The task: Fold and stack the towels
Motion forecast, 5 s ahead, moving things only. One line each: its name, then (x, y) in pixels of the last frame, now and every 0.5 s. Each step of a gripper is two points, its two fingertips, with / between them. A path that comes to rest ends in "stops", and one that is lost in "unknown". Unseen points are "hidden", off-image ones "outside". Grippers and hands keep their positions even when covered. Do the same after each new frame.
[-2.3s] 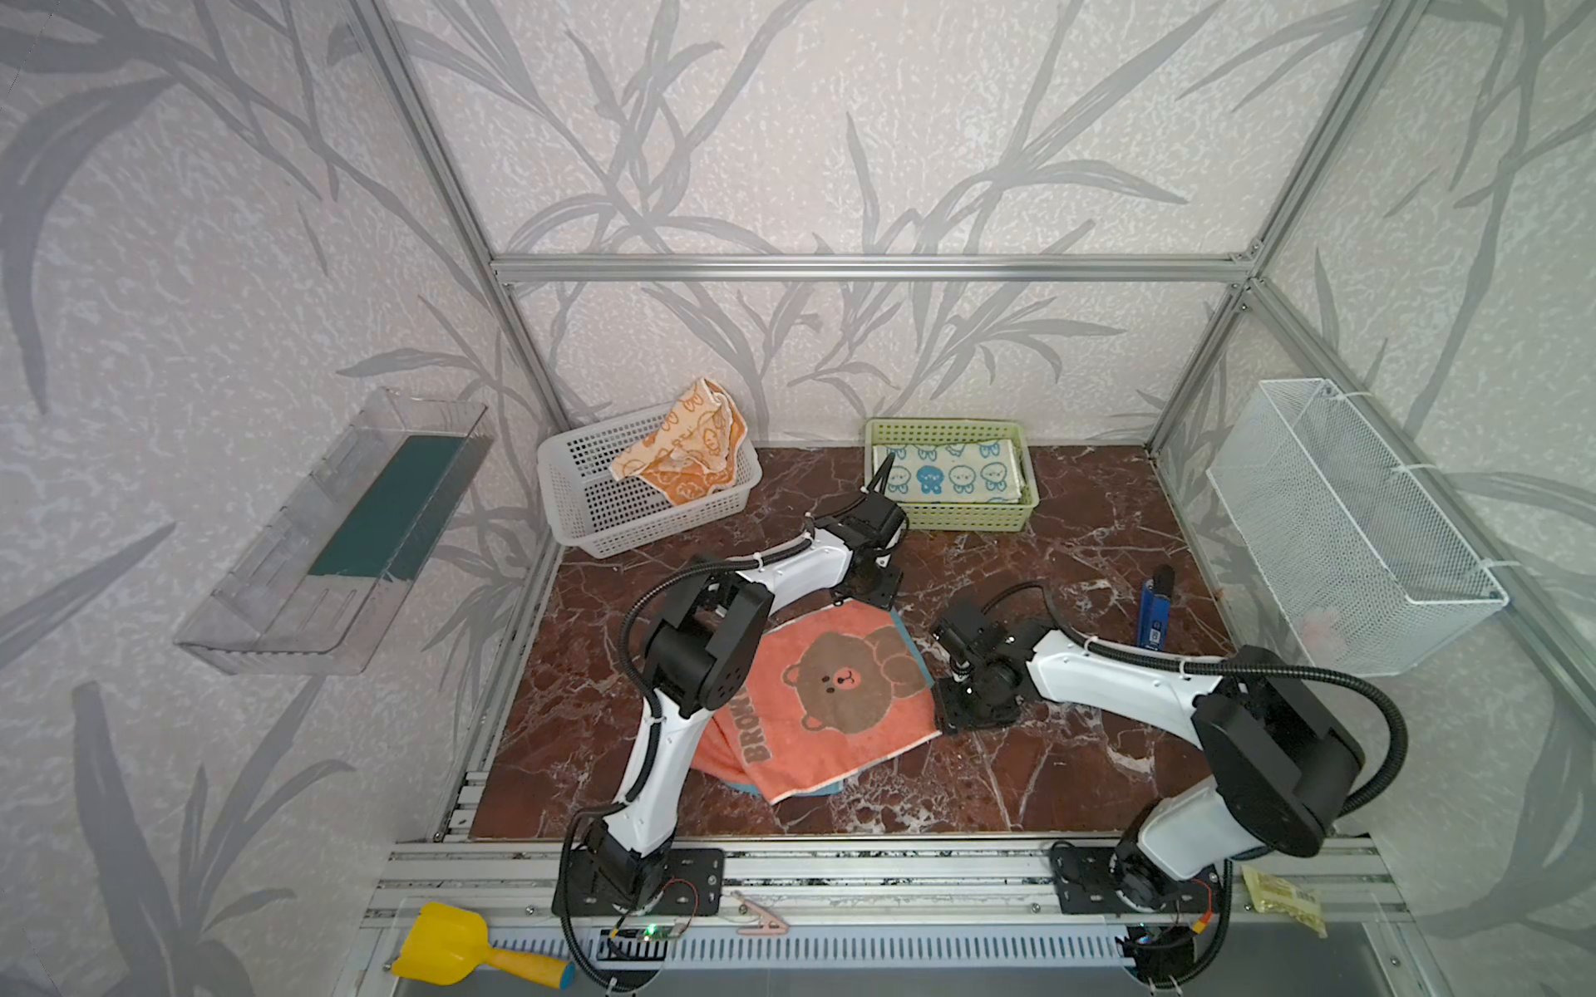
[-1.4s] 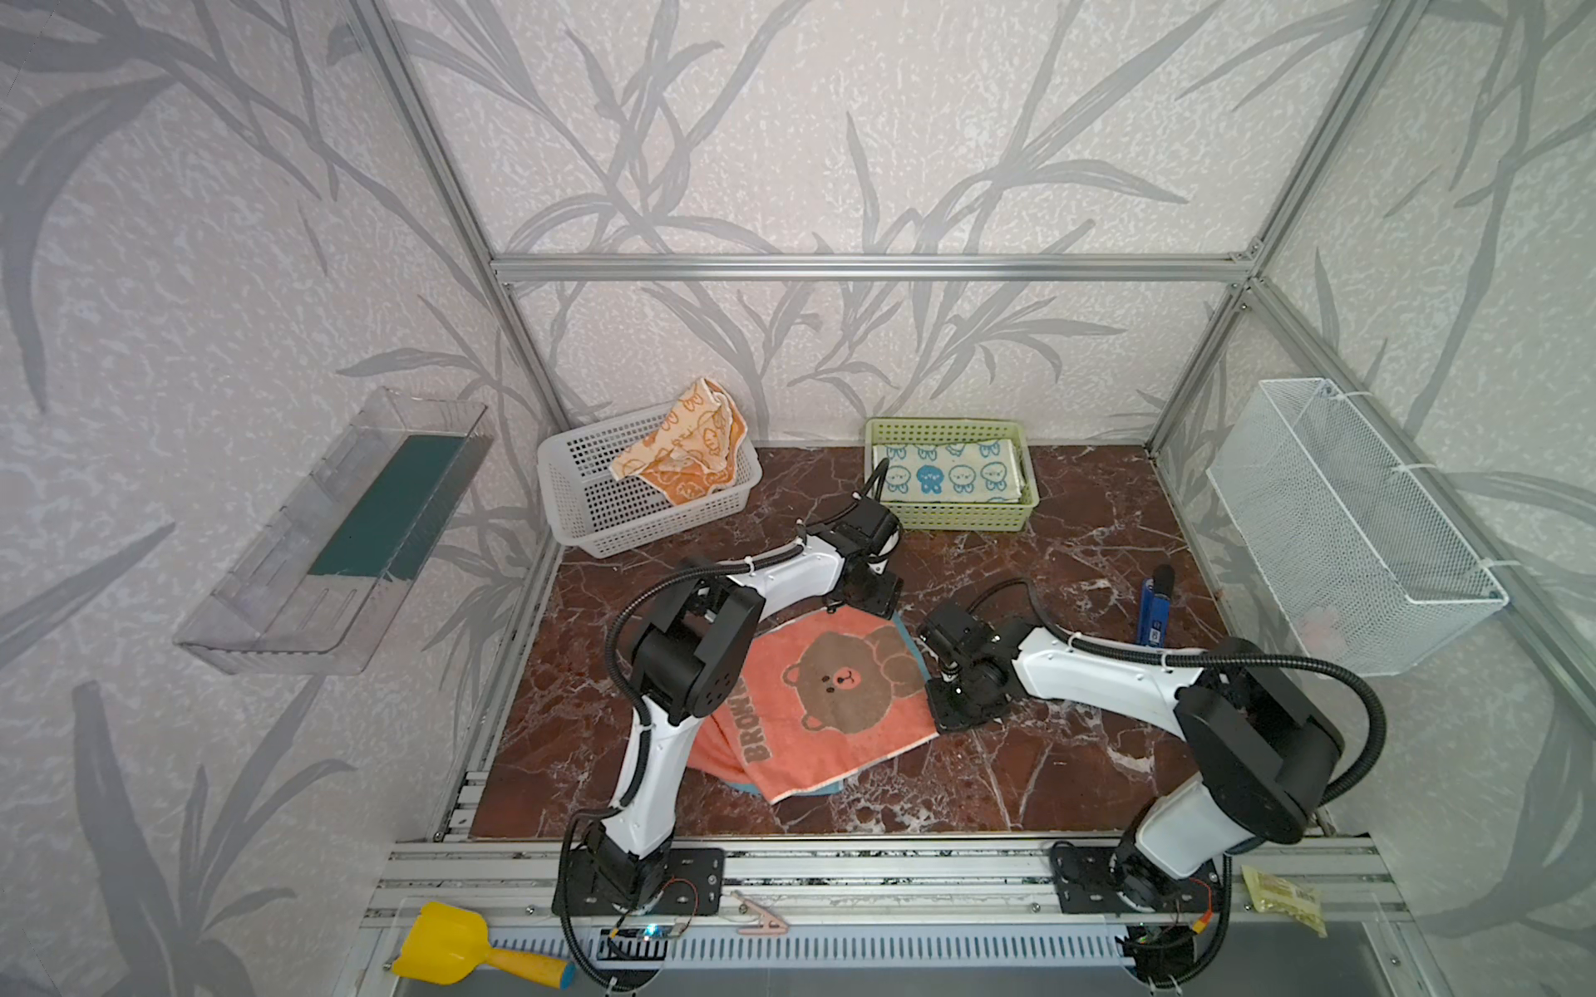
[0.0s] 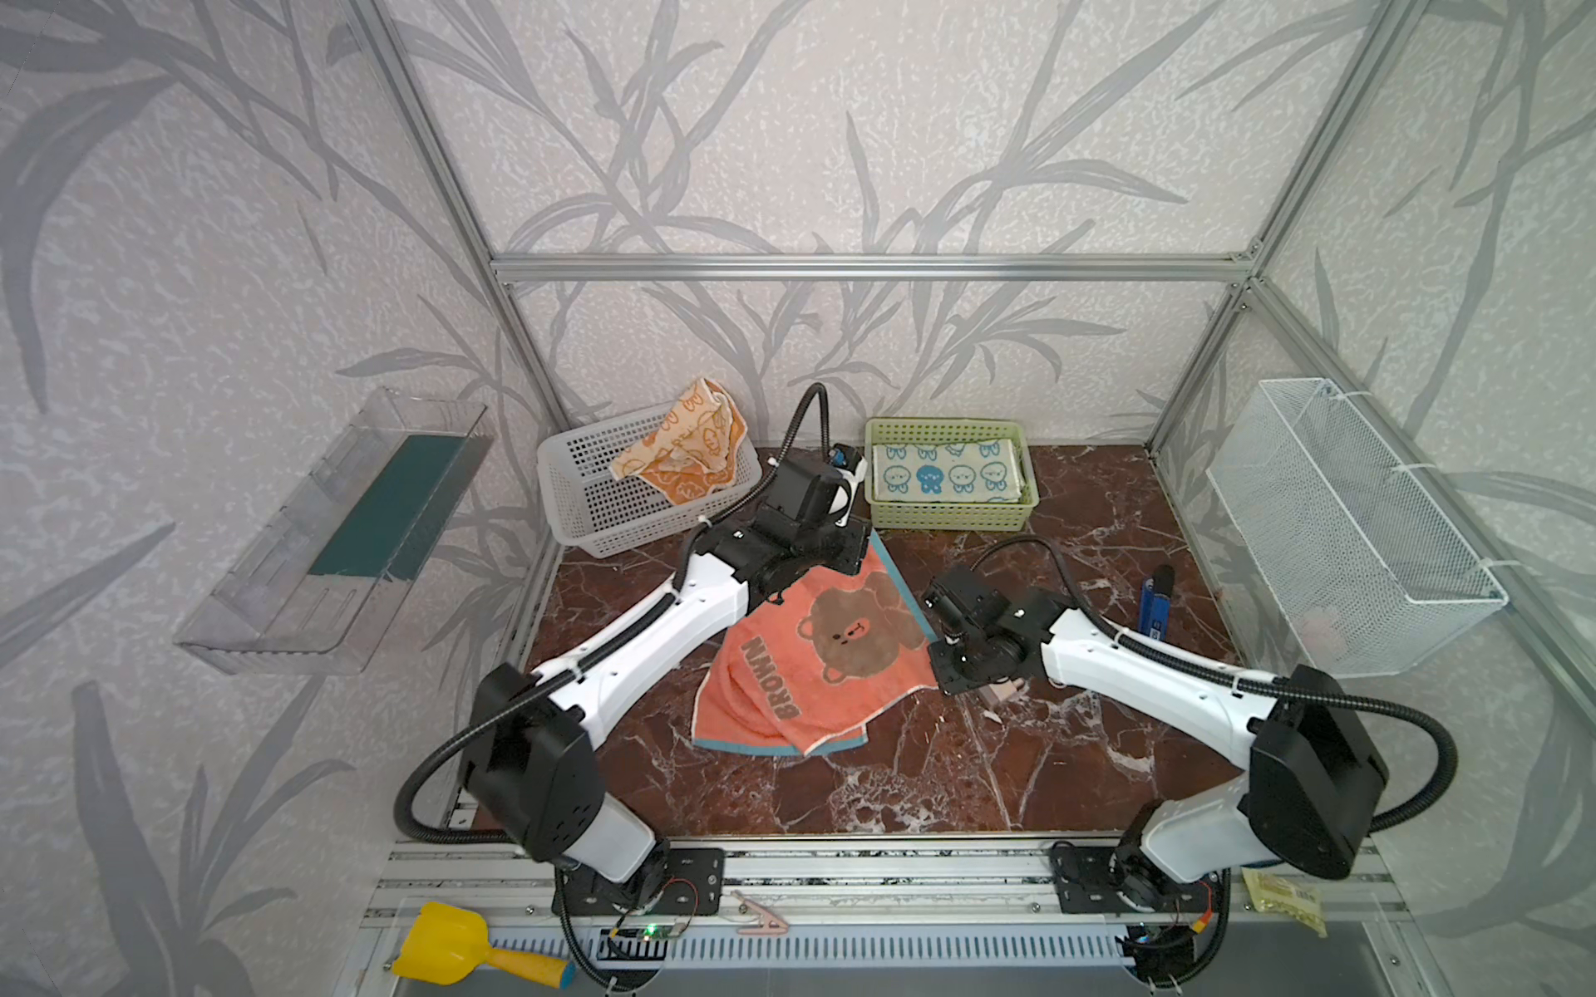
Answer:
red and brown bear towel: (813, 656) (852, 590) (902, 570) (863, 615) (830, 612) (821, 621) (820, 642) (823, 658) (823, 665) (825, 680) (825, 680)
robot's left gripper: (866, 538)/(866, 538) (796, 499)/(796, 499) (789, 518)/(789, 518) (749, 470)/(749, 470) (756, 495)/(756, 495) (738, 494)/(738, 494) (736, 546)/(736, 546) (735, 635)/(735, 635) (731, 613)/(731, 613) (741, 709)/(741, 709) (742, 702)/(742, 702)
robot's right gripper: (950, 672)/(952, 671) (981, 530)/(983, 529) (1046, 444)/(1049, 442) (982, 448)/(984, 446) (873, 476)/(874, 475) (885, 503)/(887, 502) (897, 555)/(898, 555) (899, 639)/(900, 639) (898, 614)/(899, 613) (911, 714)/(913, 713) (906, 694)/(908, 693)

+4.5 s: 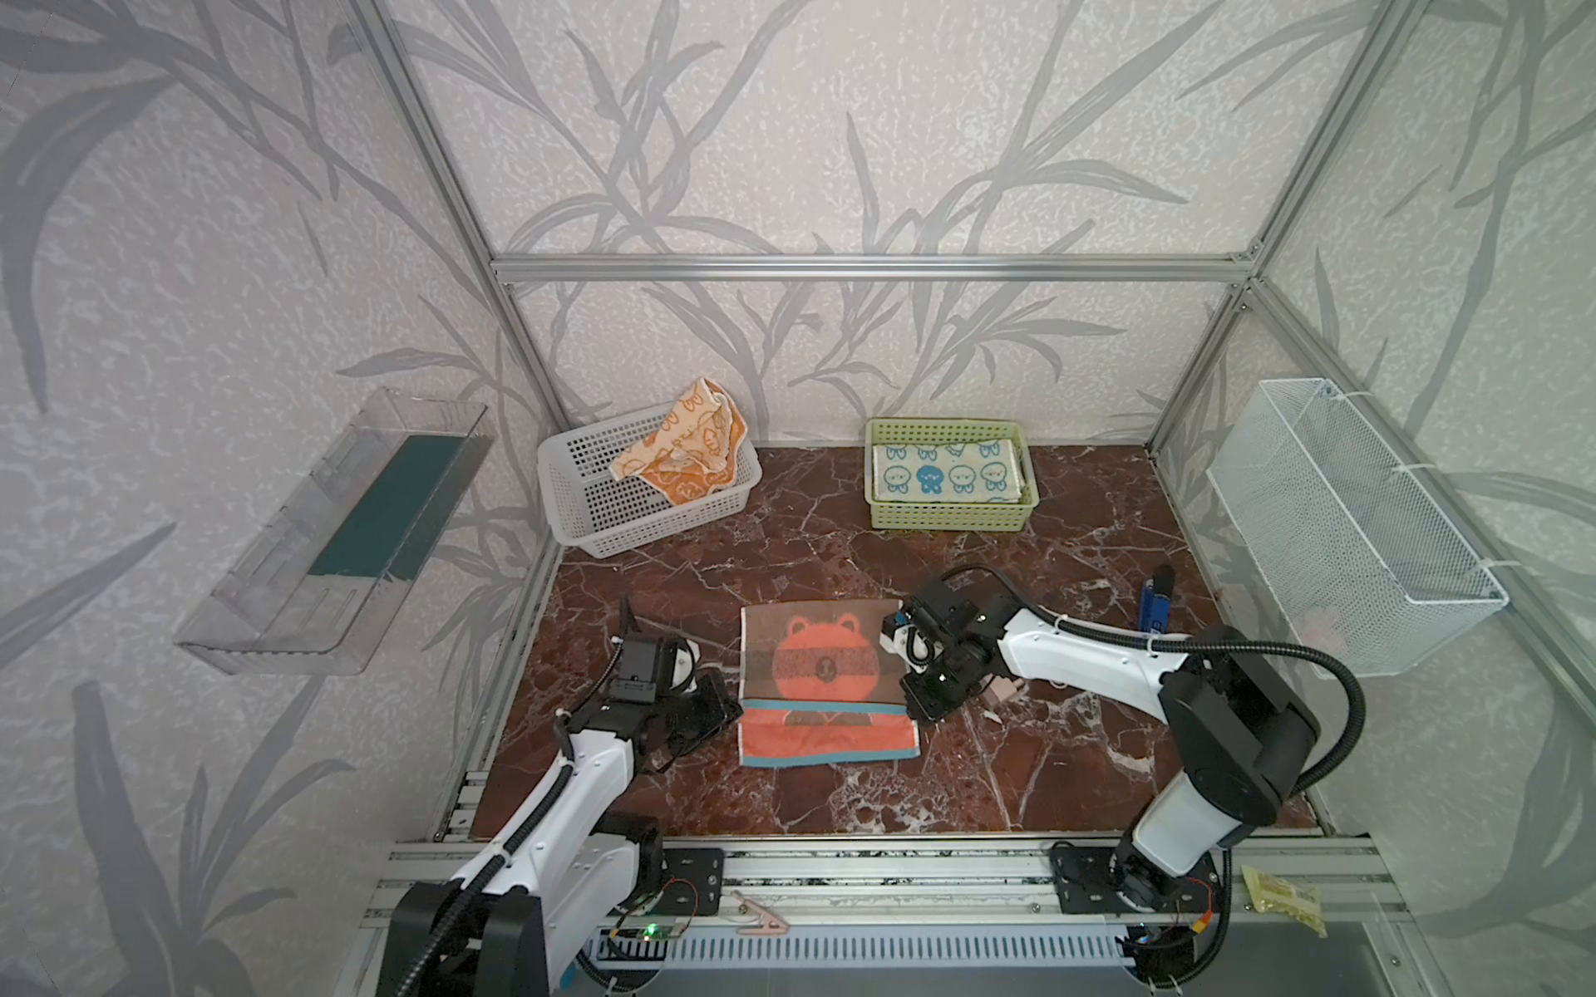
robot's left gripper: (741, 709)/(741, 709) (742, 702)/(742, 702) (744, 725)/(744, 725) (722, 725)/(736, 714) (740, 671)/(761, 661) (741, 614)/(758, 602) (755, 608)/(765, 600) (760, 585)/(760, 585) (760, 571)/(760, 571) (752, 586)/(752, 586) (743, 581)/(743, 581)
robot's right gripper: (911, 714)/(913, 713) (906, 694)/(908, 693) (913, 720)/(915, 719) (897, 711)/(916, 694) (879, 690)/(901, 676) (889, 607)/(918, 605) (878, 606)/(897, 607) (886, 591)/(887, 591) (889, 576)/(890, 576) stops

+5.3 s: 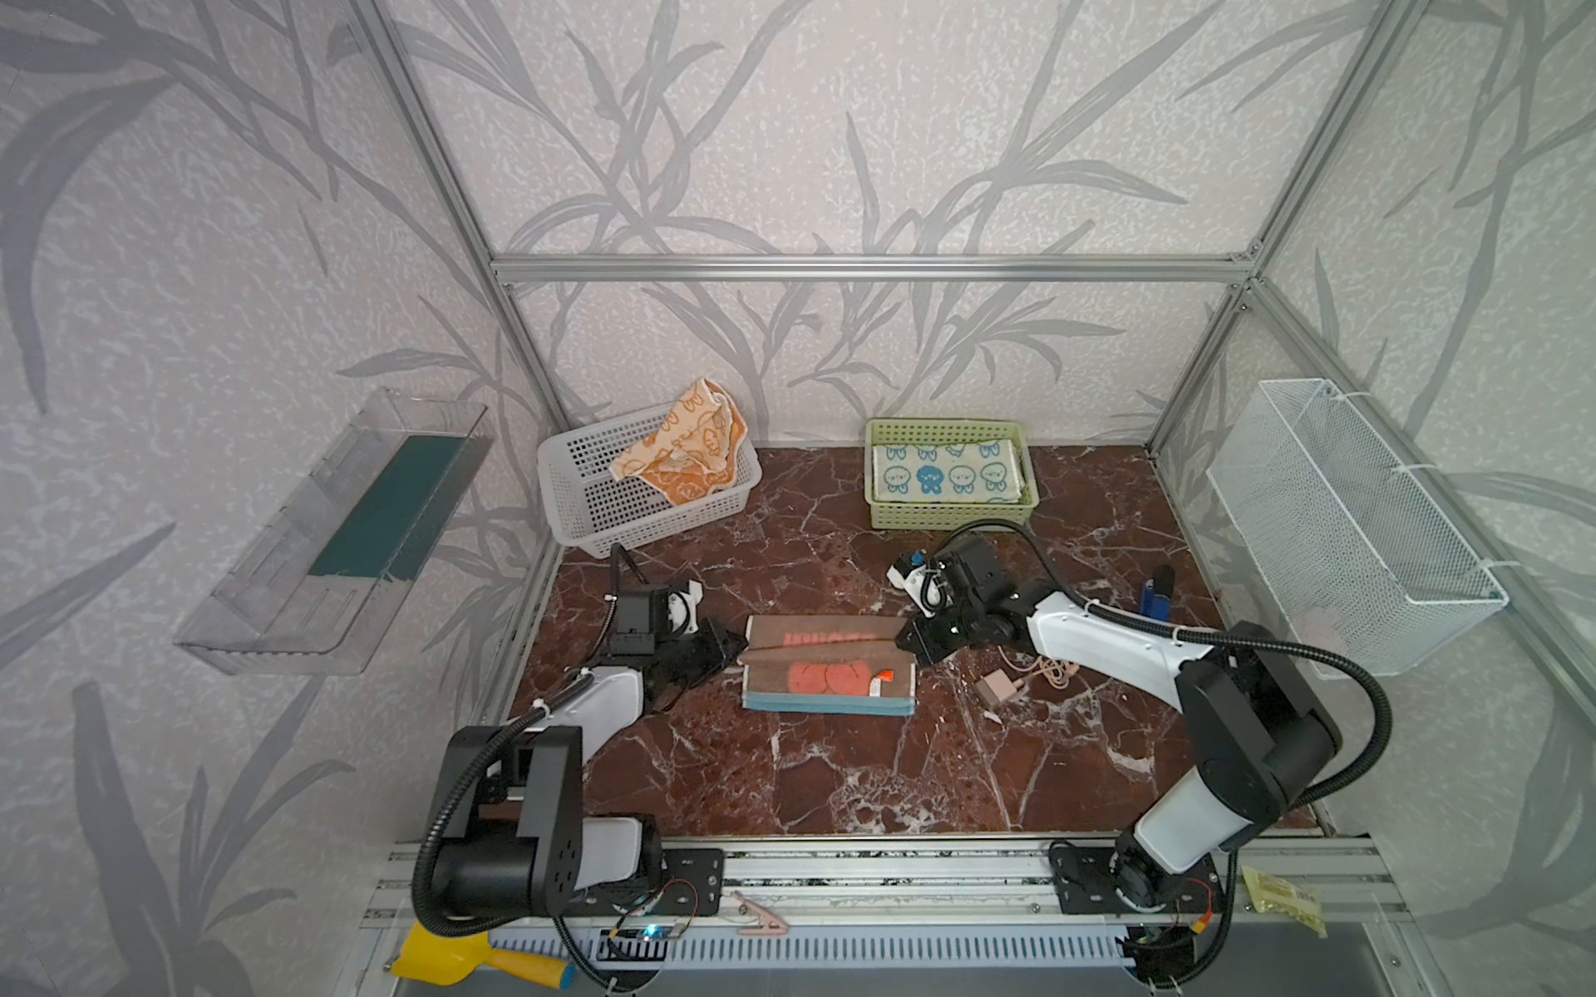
red and brown bear towel: (830, 663) (827, 668) (824, 672) (823, 673) (809, 669) (817, 590) (871, 493) (924, 461) (941, 467) stops
robot's left gripper: (746, 640)/(746, 640) (741, 635)/(741, 635) (718, 680)/(735, 670) (753, 661)/(764, 658) (770, 675)/(782, 670) (785, 631)/(798, 623) (800, 574)/(813, 566) (801, 590)/(812, 581) (799, 591)/(811, 583) (796, 587)/(810, 580) (723, 450)/(753, 442)
robot's right gripper: (899, 641)/(901, 640) (900, 637)/(901, 637) (904, 674)/(929, 663) (892, 685)/(923, 685) (873, 674)/(875, 674) (853, 566)/(855, 566) (892, 443)/(894, 443) (980, 459)/(982, 459) (998, 464)/(999, 464) (994, 465)/(1024, 464) (979, 440)/(1012, 438)

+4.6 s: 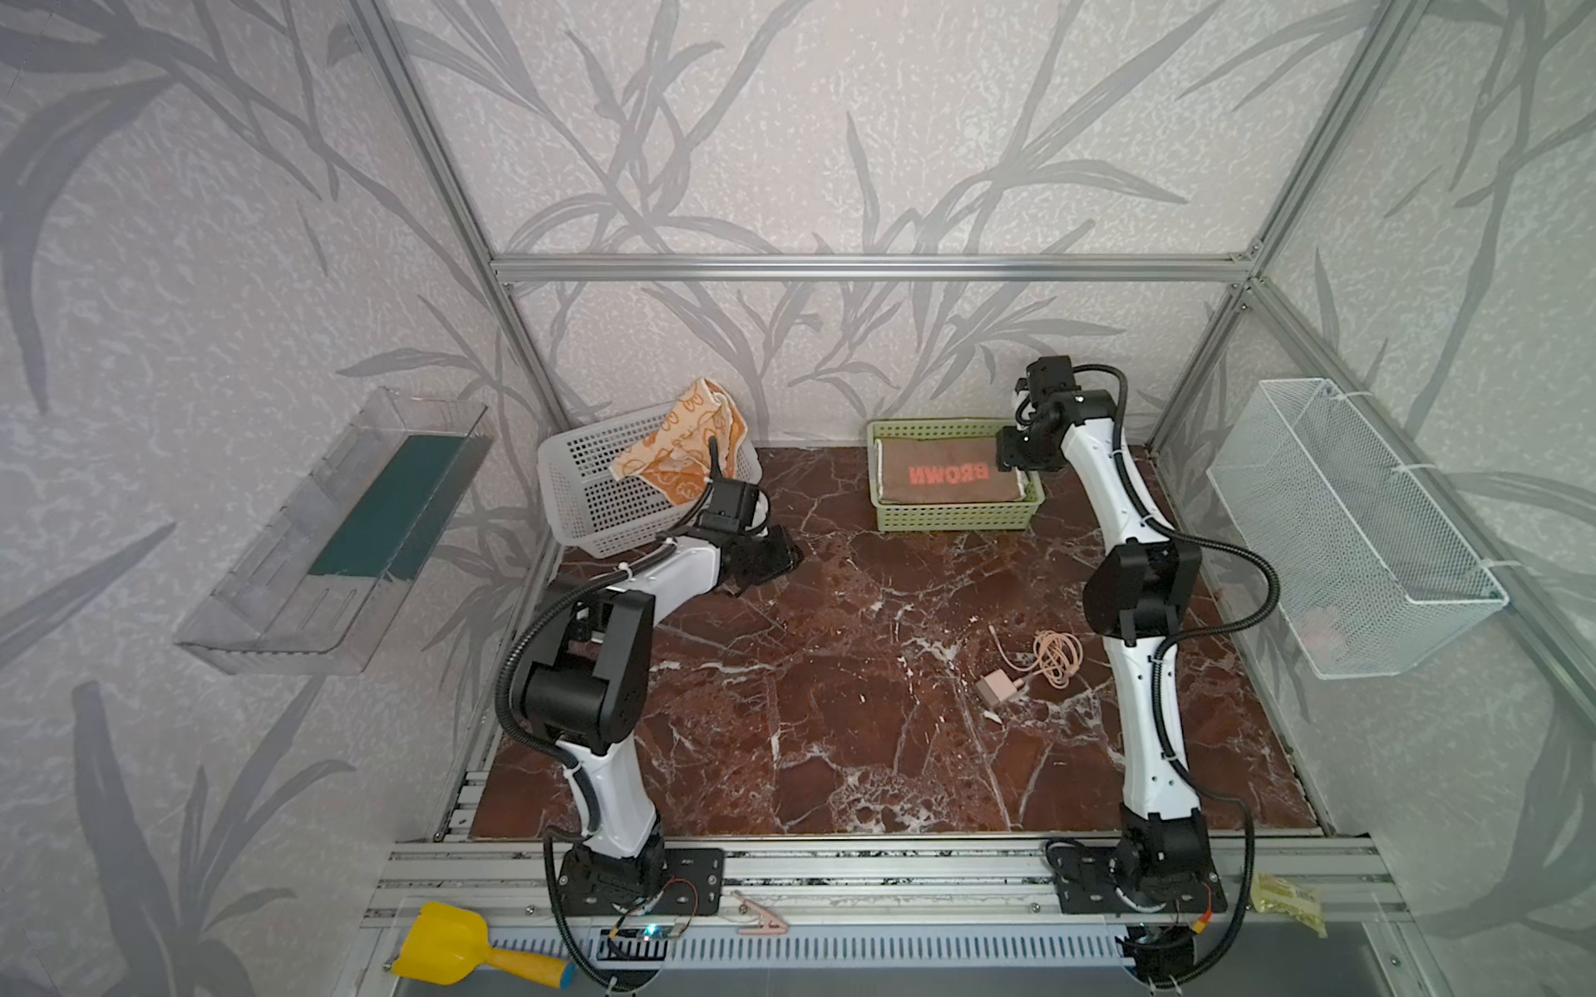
orange rabbit-pattern towel: (686, 446) (686, 446) (686, 446) (686, 457) (686, 462) (692, 458) (717, 438) (743, 424) (782, 510) (820, 595) (840, 641)
robot's left gripper: (793, 561)/(807, 555) (684, 428)/(717, 416) (703, 448)/(733, 438) (729, 433)/(759, 424) (729, 420)/(757, 412) (741, 421)/(742, 421) (721, 385)/(721, 385) (799, 304)/(800, 304) (767, 534)/(790, 531) (710, 612)/(735, 601) (714, 620)/(743, 605)
robot's right gripper: (996, 461)/(1027, 461) (951, 458)/(983, 455) (907, 493)/(937, 490) (903, 509)/(932, 506) (904, 514)/(933, 511) (905, 514)/(934, 511) (912, 505)/(941, 501) (937, 504)/(971, 499) (942, 566)/(973, 561) (846, 654)/(873, 644) (830, 636)/(859, 624)

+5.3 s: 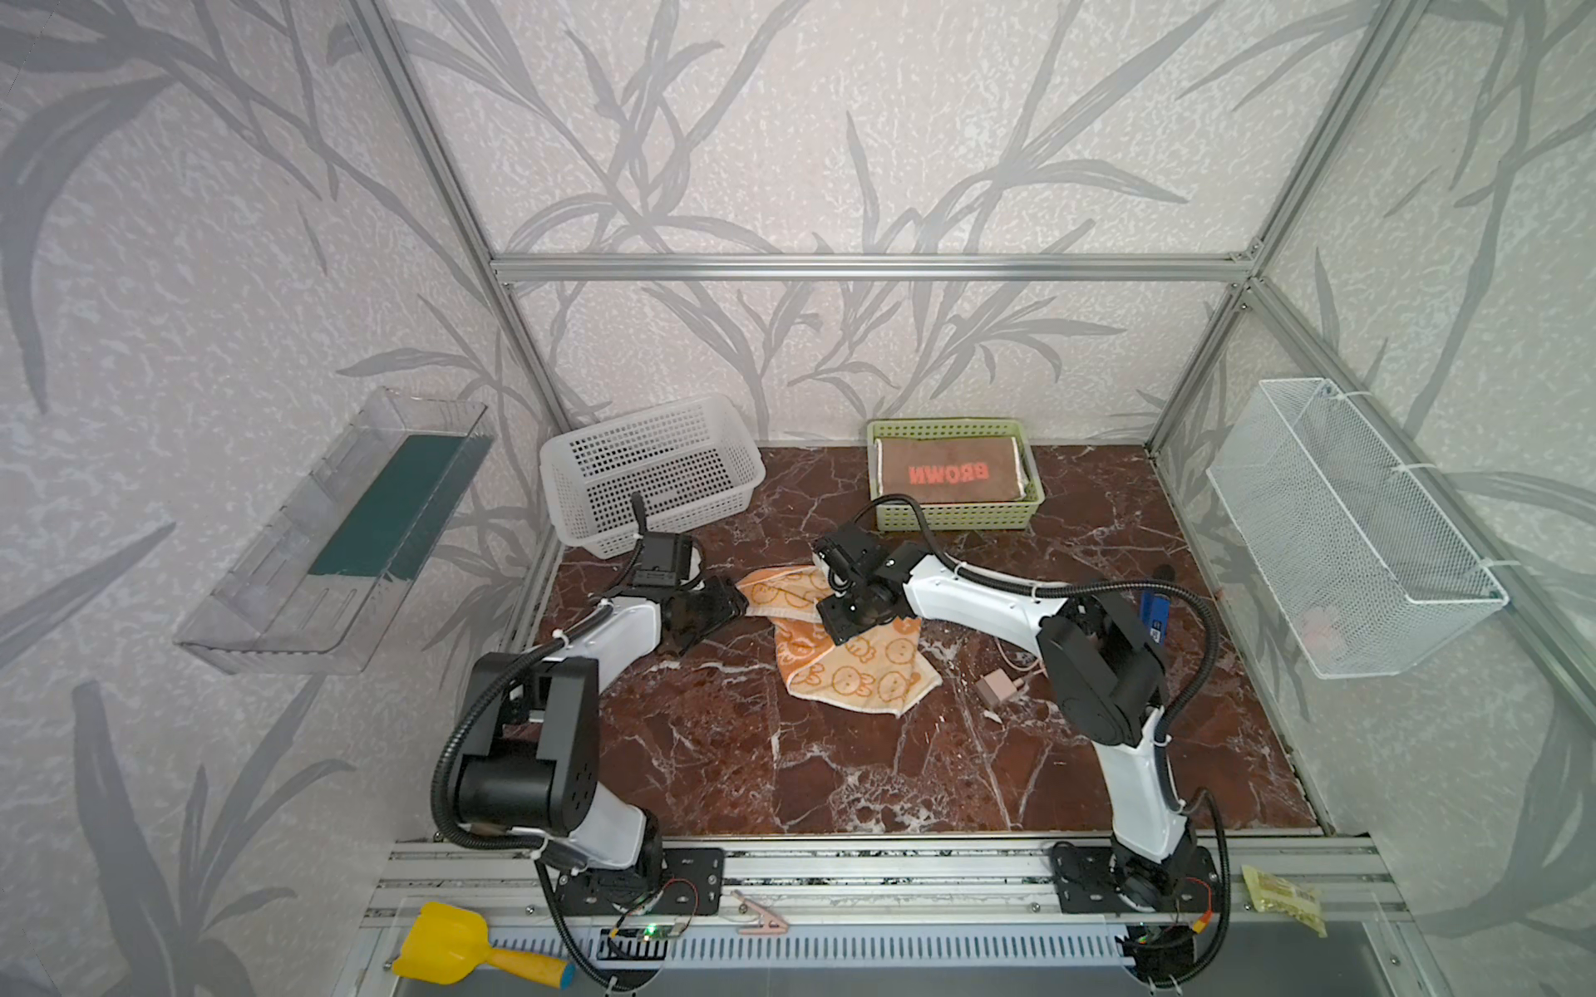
orange rabbit-pattern towel: (840, 641) (840, 641) (818, 595) (797, 579) (811, 656) (827, 691) (829, 693) (831, 692) (831, 678) (821, 617) (812, 555)
robot's left gripper: (723, 616)/(750, 600) (734, 590)/(755, 577) (729, 536)/(729, 536) (696, 520)/(696, 520) (712, 550)/(712, 550) (739, 588)/(757, 572) (754, 556)/(776, 545) (785, 599)/(799, 596) (796, 600)/(803, 598) (777, 551)/(777, 551) (688, 470)/(688, 470)
robot's right gripper: (827, 627)/(855, 612) (833, 627)/(850, 614) (848, 575)/(849, 573) (910, 549)/(912, 547) (925, 538)/(927, 535) (902, 581)/(904, 580) (918, 597)/(919, 596) (917, 594)/(918, 593) (920, 587)/(921, 586) (927, 549)/(929, 548) (963, 448)/(966, 446)

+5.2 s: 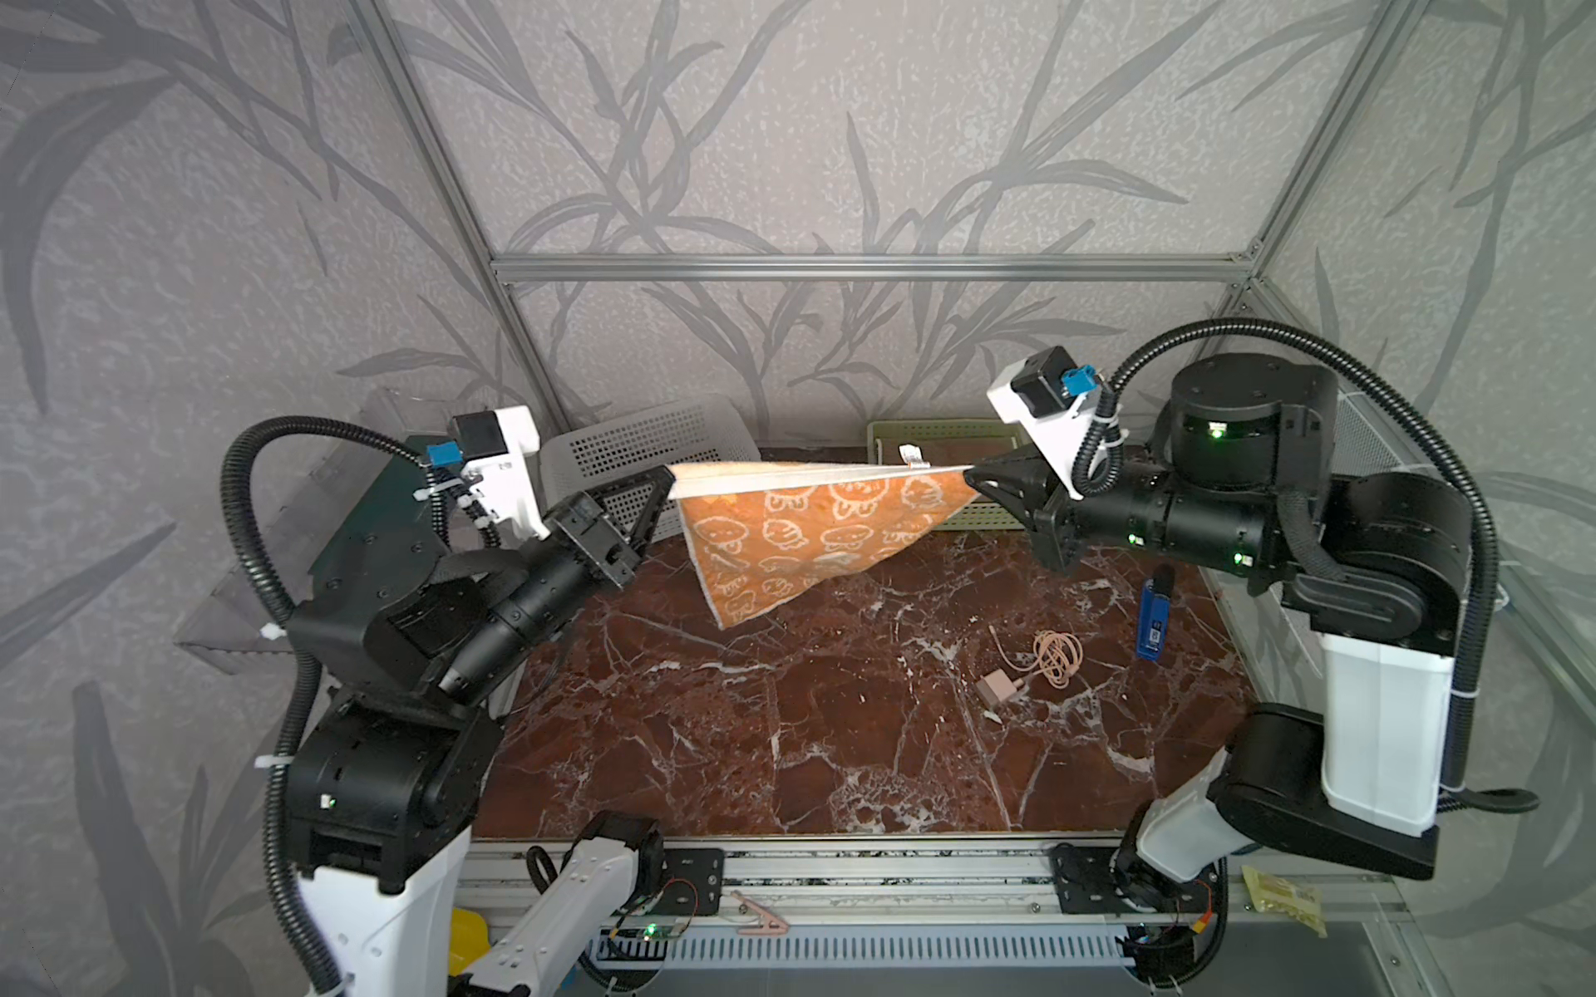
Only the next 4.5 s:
orange rabbit-pattern towel: (808, 531) (818, 563) (827, 594) (833, 618) (838, 648) (840, 656) (840, 662) (849, 667) stops
robot's left gripper: (657, 503)/(657, 503) (677, 515)/(677, 515) (742, 507)/(742, 507) (747, 499)/(747, 499) (757, 597)/(757, 597) (753, 670)/(753, 670) (750, 664)/(750, 664) (755, 714)/(757, 713) (733, 680)/(748, 669) (762, 613)/(780, 599)
robot's right gripper: (972, 472)/(973, 470) (962, 474)/(964, 472) (901, 484)/(903, 483) (904, 505)/(905, 504) (919, 594)/(921, 593) (924, 667)/(925, 666) (924, 657)/(926, 656) (929, 708)/(930, 707) (928, 698)/(955, 684) (924, 608)/(951, 610)

